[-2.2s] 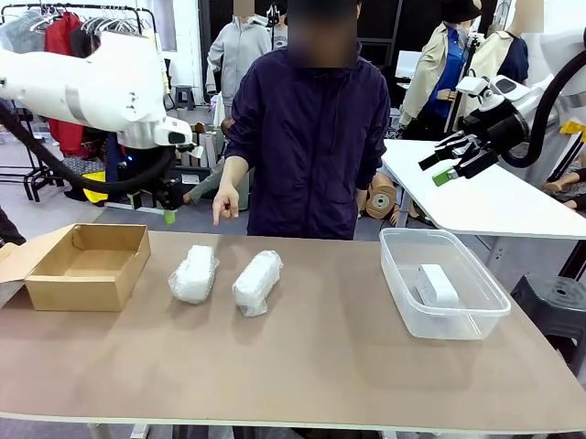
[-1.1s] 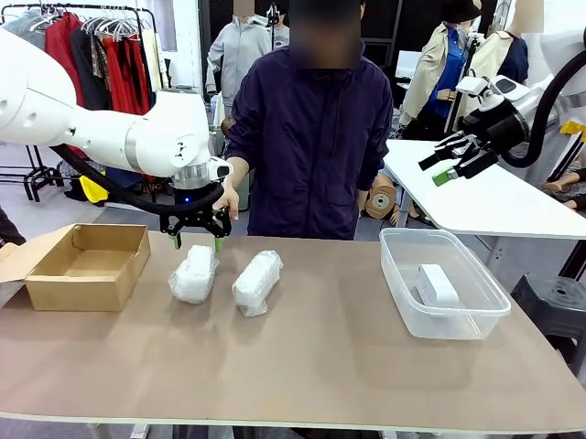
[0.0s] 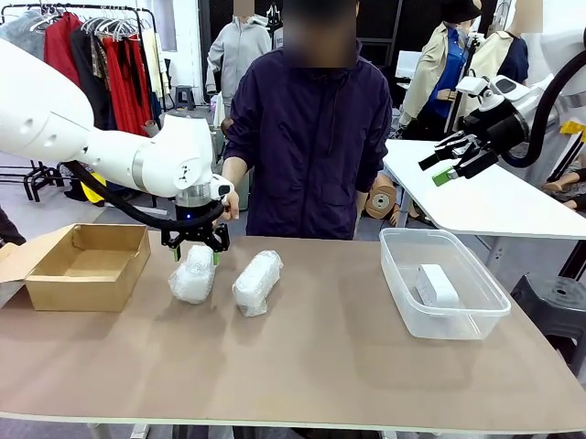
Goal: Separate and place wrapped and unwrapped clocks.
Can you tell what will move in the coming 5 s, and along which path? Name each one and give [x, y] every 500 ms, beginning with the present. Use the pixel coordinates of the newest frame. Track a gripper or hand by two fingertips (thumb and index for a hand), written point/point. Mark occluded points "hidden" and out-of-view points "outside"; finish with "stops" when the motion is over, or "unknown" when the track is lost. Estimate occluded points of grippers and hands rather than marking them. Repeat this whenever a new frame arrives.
bubble-wrapped white clock: [194, 273] [194, 273] [194, 274] [188, 258] [183, 226] [180, 190] [179, 184] [179, 185] [179, 186] [180, 187] [157, 184]
hand on the left: [229, 218]/[217, 226] [229, 218]/[217, 227] [230, 217]/[218, 225] [238, 223]/[231, 229] outside outside outside outside outside outside outside
robot's left gripper: [215, 262]/[180, 258] [214, 264]/[179, 260] [209, 275]/[186, 272] [202, 263]/[182, 260] [191, 211]/[170, 208] [195, 181]/[172, 179] [195, 182]/[173, 179] [195, 182]/[173, 179] [196, 183]/[173, 180] [195, 184]/[173, 182] [170, 180]/[147, 179]

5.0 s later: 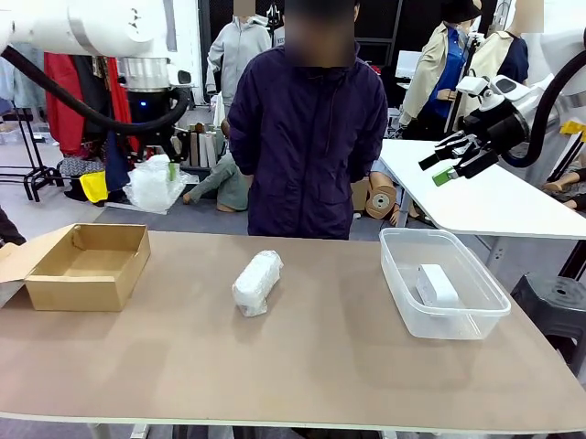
bubble-wrapped white clock: [157, 184] [117, 196] [92, 216] [85, 222] [87, 226] [88, 241] [81, 256] [77, 261] stops
robot's left gripper: [170, 180]/[147, 179] [134, 193]/[111, 192] [106, 212]/[83, 208] [98, 220]/[75, 216] [99, 221]/[76, 218] [101, 238]/[79, 235] [93, 253]/[71, 251] [89, 260]/[68, 258] [85, 263]/[64, 261] [85, 266]/[63, 263] [96, 259]/[58, 255]

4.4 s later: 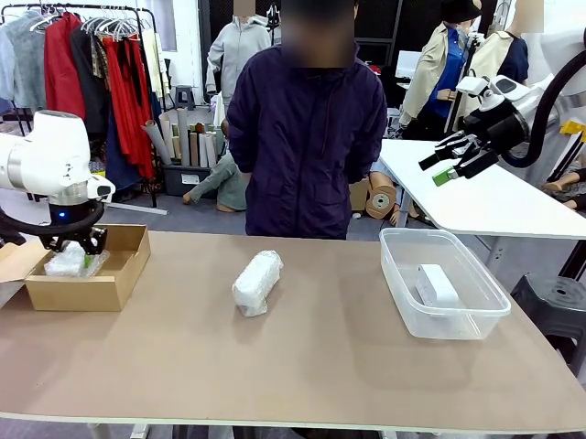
robot's left gripper: [84, 266]/[63, 263] [93, 260]/[59, 257] [101, 242]/[63, 240] [104, 234]/[65, 231] [104, 236]/[65, 233] [111, 221]/[81, 212] [121, 179]/[111, 169] [124, 157]/[132, 142] stops

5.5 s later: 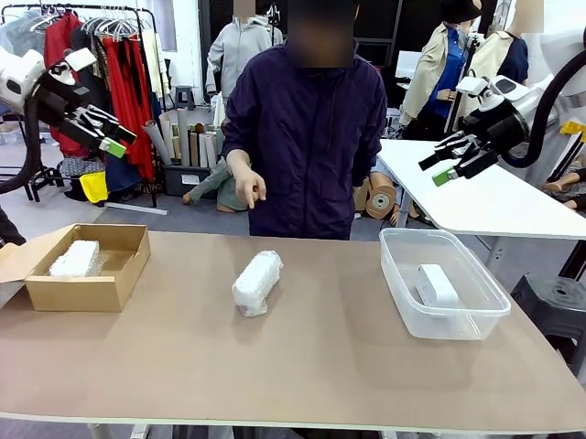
hand on the left: [256, 198]/[252, 209] [274, 212]/[268, 228] [270, 214]/[266, 230] [268, 211]/[264, 227] [266, 209]/[261, 224] [267, 206]/[261, 222] [267, 204]/[262, 219] [268, 204]/[263, 219] [269, 205]/[264, 219] stops
robot's left gripper: [123, 153]/[135, 140] [123, 153]/[135, 140] [123, 153]/[135, 140] [123, 153]/[135, 140] [123, 153]/[135, 140] [128, 160]/[134, 149] [169, 180]/[157, 172] [208, 206]/[195, 194] [221, 211]/[207, 201] [221, 215]/[205, 204] [250, 245]/[222, 232]

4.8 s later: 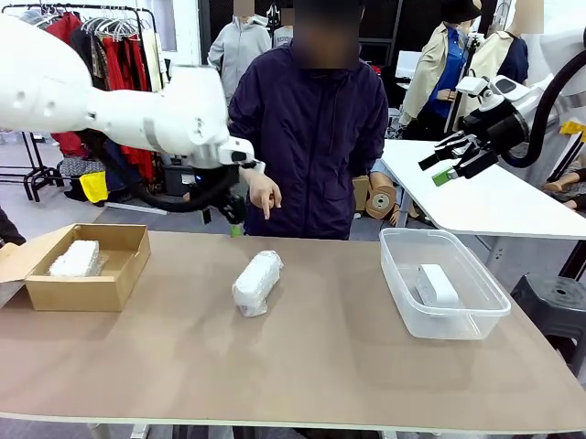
bubble-wrapped white clock: [257, 283] [257, 283] [257, 283] [257, 283] [257, 283] [257, 281] [255, 267] [250, 232] [257, 186] [260, 166] [261, 164]
robot's left gripper: [233, 233]/[208, 220] [269, 257]/[238, 246] [278, 270]/[246, 260] [276, 289]/[245, 279] [276, 291]/[245, 281] [269, 283]/[250, 276] [268, 272]/[251, 265] [260, 233]/[242, 227] [268, 184]/[249, 178] [274, 162]/[256, 155] [275, 164]/[256, 156]

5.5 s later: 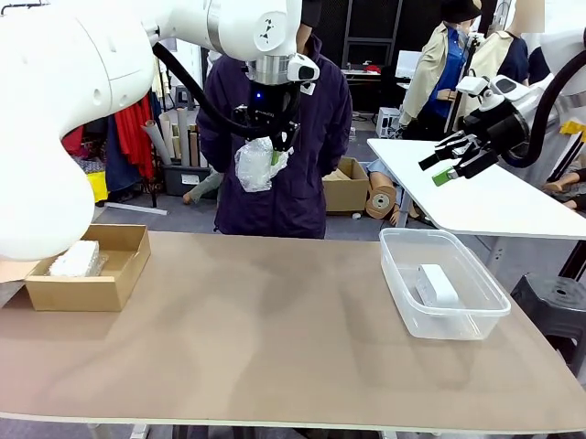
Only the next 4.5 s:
bubble-wrapped white clock: [261, 162] [261, 162] [261, 162] [256, 150] [218, 140] [167, 155] [138, 180] [136, 188] [115, 203] [85, 220]
robot's left gripper: [275, 164]/[256, 156] [275, 164]/[256, 156] [275, 164]/[257, 157] [275, 156]/[254, 149] [241, 137]/[218, 130] [179, 156]/[154, 148] [155, 179]/[130, 171] [156, 183]/[130, 174] [133, 210]/[108, 202] [98, 224]/[76, 217]

